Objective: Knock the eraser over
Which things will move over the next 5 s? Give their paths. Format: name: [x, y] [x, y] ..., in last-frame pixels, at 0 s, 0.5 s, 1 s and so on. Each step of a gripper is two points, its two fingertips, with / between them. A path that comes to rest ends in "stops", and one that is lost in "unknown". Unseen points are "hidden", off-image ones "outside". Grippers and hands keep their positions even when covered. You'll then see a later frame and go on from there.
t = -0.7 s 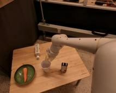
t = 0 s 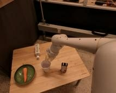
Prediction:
robot's right gripper: [45, 61]/[51, 60] [45, 61]/[51, 60] [45, 61]/[51, 60] [45, 60]/[51, 59] [46, 54]/[53, 52] [53, 52]/[54, 52] [59, 65]/[59, 65] [66, 77]/[67, 77] [64, 76]/[65, 76] [62, 70]/[63, 70] [65, 61]/[65, 61]

